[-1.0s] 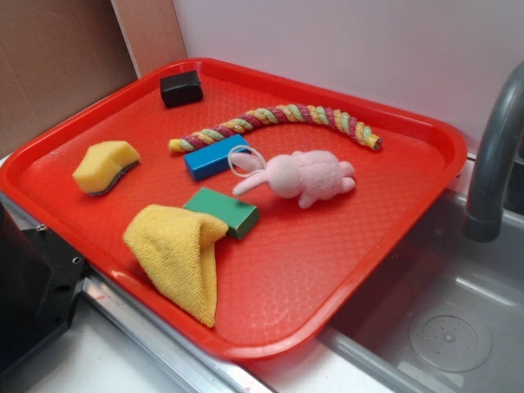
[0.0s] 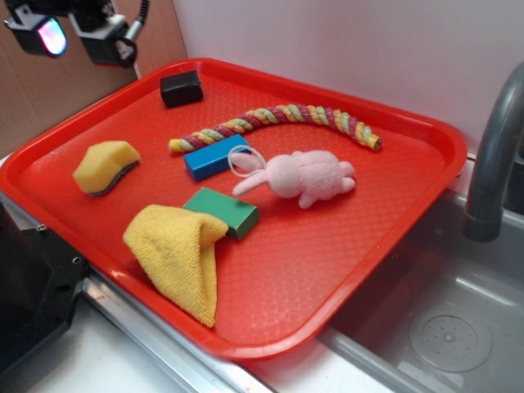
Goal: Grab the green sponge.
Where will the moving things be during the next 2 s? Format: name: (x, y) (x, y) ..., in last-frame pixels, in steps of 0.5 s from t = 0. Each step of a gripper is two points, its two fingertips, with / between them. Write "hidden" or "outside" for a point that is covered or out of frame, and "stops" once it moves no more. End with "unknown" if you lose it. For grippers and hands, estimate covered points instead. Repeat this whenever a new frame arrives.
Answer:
yellow sponge with dark green pad: (106, 167) (106, 167) (106, 169) (84, 175) (71, 179)
robot's right gripper: (59, 58)/(116, 65) (82, 120)/(138, 125) (71, 157)/(125, 165) (85, 187)/(124, 196) (76, 149)/(103, 153)

